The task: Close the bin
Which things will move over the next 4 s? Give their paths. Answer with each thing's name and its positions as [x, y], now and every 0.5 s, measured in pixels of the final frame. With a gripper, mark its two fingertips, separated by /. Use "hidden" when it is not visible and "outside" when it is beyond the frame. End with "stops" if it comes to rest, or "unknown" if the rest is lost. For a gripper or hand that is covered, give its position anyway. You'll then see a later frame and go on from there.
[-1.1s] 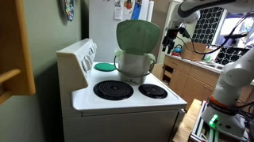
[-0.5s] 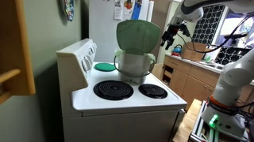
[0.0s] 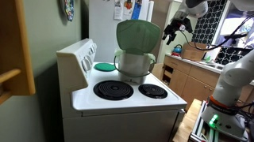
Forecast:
green bin lid: [138, 37] [138, 37] [138, 37] [138, 37] [138, 39] [136, 49] [135, 52] stops
gripper: [167, 45]/[163, 40] [170, 38]/[167, 33] [167, 30]/[166, 22] [159, 28]/[158, 19] [151, 33]/[149, 26] [154, 36]/[150, 33] [159, 37]/[156, 34] [166, 35]/[164, 31] [168, 33]/[167, 29]

